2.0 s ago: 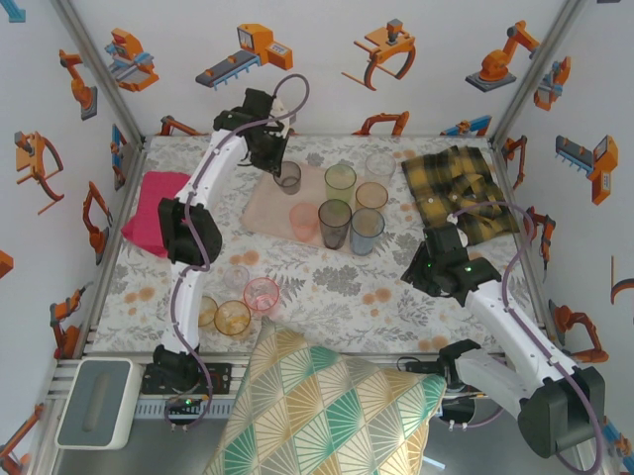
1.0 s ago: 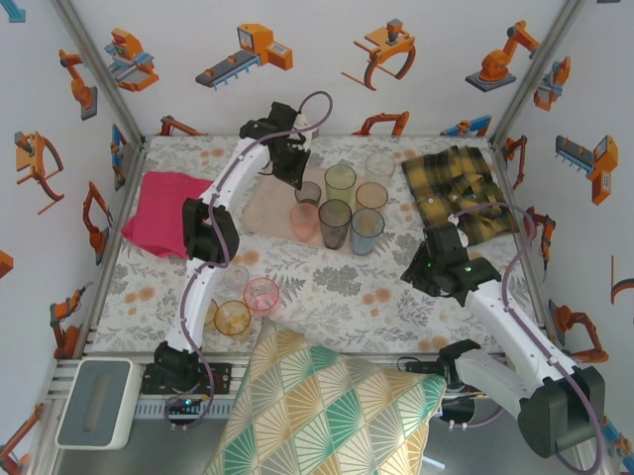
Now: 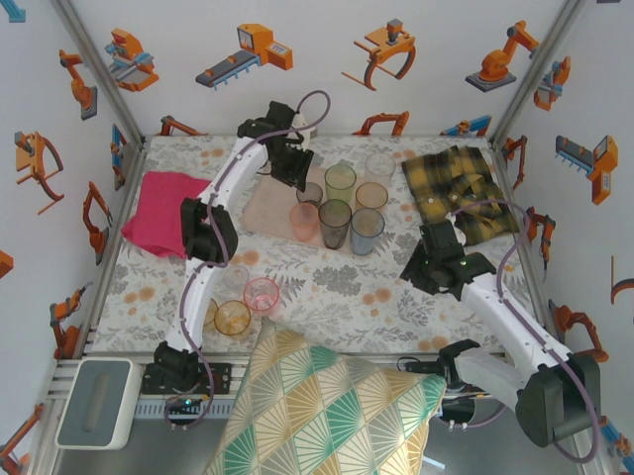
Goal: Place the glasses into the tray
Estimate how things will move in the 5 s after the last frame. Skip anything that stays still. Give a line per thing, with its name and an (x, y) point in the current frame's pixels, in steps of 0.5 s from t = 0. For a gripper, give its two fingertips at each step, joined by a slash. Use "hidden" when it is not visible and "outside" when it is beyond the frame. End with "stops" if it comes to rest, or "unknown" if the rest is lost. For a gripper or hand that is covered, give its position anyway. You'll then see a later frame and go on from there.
robot's left gripper: (297, 171)/(309, 176) (245, 156)/(258, 158) (244, 172)/(254, 174) (249, 178)/(260, 182) (253, 183)/(264, 187) (254, 184)/(264, 188) (255, 187)/(263, 190) (255, 187)/(260, 189) stops
robot's right gripper: (411, 263)/(424, 271) (417, 255)/(429, 263) (419, 258)/(430, 266) (421, 261)/(433, 269) (422, 263)/(434, 272) stops

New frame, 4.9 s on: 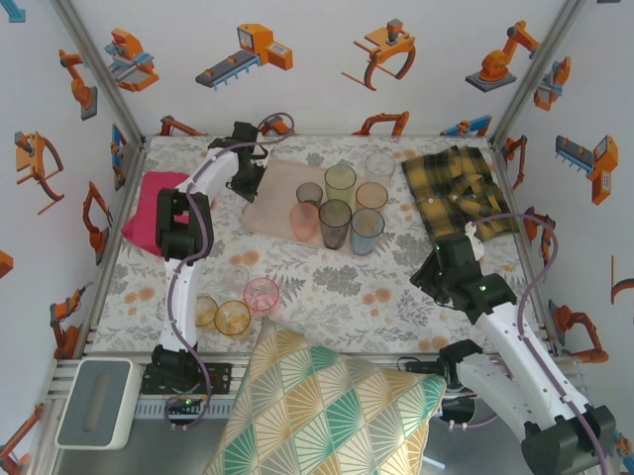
pale pink tray: (316, 206) (315, 209) (313, 213) (312, 216) (312, 217) (312, 217) (312, 217) stops
small gray glass: (309, 197) (308, 200) (307, 204) (306, 207) (305, 208) (305, 208) (305, 209) (305, 209) stops
salmon tumbler: (304, 222) (305, 227) (305, 231) (305, 234) (305, 235) (305, 235) (305, 235) (305, 236) stops
tall green tumbler: (340, 187) (338, 189) (337, 192) (335, 194) (335, 194) stops
tall clear tumbler: (378, 173) (376, 174) (373, 174) (371, 175) (371, 175) stops
robot's left gripper: (255, 188)/(258, 189) (252, 195)/(255, 195) (250, 202)/(252, 203) (248, 206)/(251, 206) (248, 207)/(251, 208) (248, 207)/(250, 208) (248, 207)/(250, 208) (247, 210)/(250, 211) (246, 211)/(249, 212) (245, 215)/(248, 216) (239, 221)/(249, 224)

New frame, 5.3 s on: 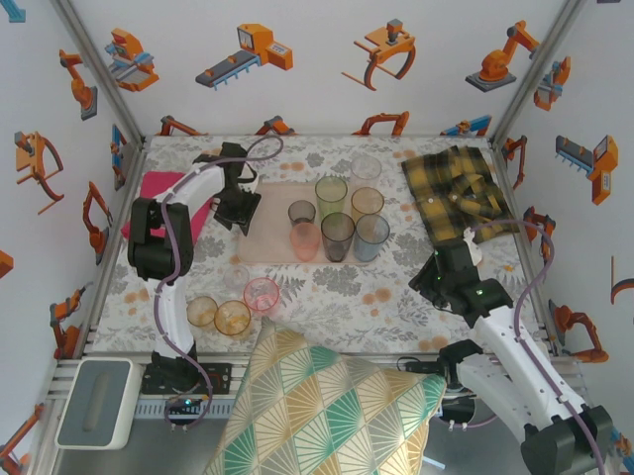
robot's left gripper: (236, 215)/(250, 220) (229, 187)/(244, 192) (255, 239)/(266, 254) (266, 256)/(278, 276) (266, 260)/(275, 279) (266, 264)/(274, 282) (268, 264)/(275, 279) (271, 266)/(276, 276) (272, 267)/(277, 276) (273, 271)/(274, 274) (273, 265)/(274, 267)

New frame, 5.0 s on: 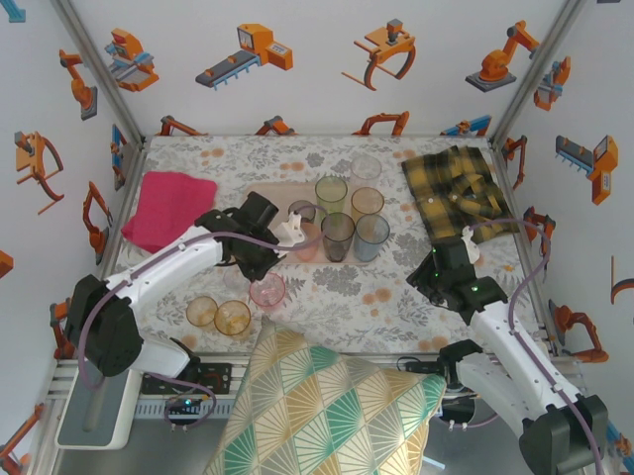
red-rimmed pink glass: (267, 292) (268, 280) (266, 252) (268, 194) (281, 175) (292, 176) (298, 180) (302, 182) (299, 181) (298, 183) (296, 186)
robot's left gripper: (273, 265)/(274, 267) (272, 258)/(273, 259) (267, 223)/(268, 224) (265, 166)/(267, 167) (277, 145)/(278, 146) (285, 157)/(286, 157) (296, 162)/(297, 163) (298, 162)/(299, 163) (295, 162)/(296, 163) stops

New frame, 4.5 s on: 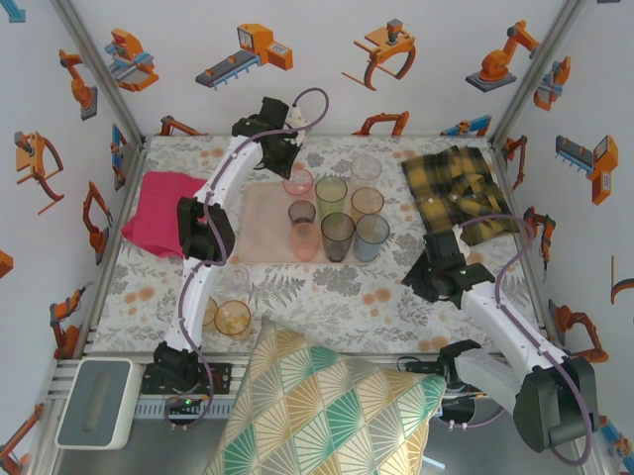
robot's left gripper: (294, 164)/(295, 164) (292, 164)/(293, 165) (288, 167)/(289, 168) (295, 166)/(296, 167) (292, 166)/(296, 168) (292, 165)/(298, 169) (294, 165)/(300, 168) (291, 163)/(301, 168) (265, 139)/(280, 146) (223, 192)/(248, 207) (219, 250)/(238, 265)

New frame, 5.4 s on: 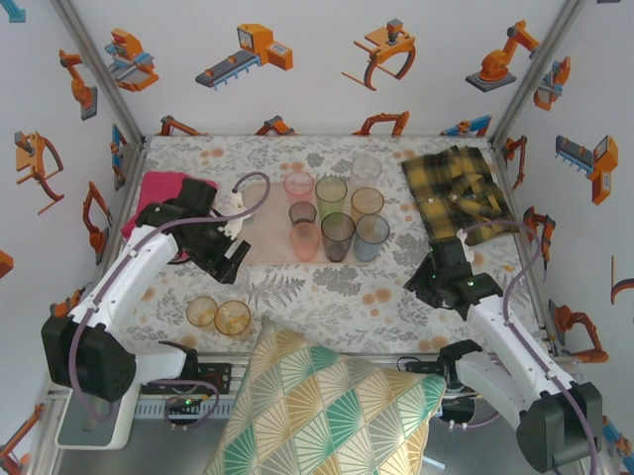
wide amber glass: (233, 318) (233, 318) (233, 318) (233, 318) (235, 319) (237, 319) (239, 315) (240, 310) (250, 290) (259, 266) (266, 241)
robot's left gripper: (220, 249)/(239, 264) (223, 259)/(237, 272) (230, 281)/(241, 296) (235, 286)/(243, 299) (238, 292)/(244, 302) (242, 293)/(244, 297) (244, 289)/(245, 291) (244, 285)/(245, 287) (253, 263)/(255, 265) (264, 234)/(265, 236) (264, 214)/(266, 216)

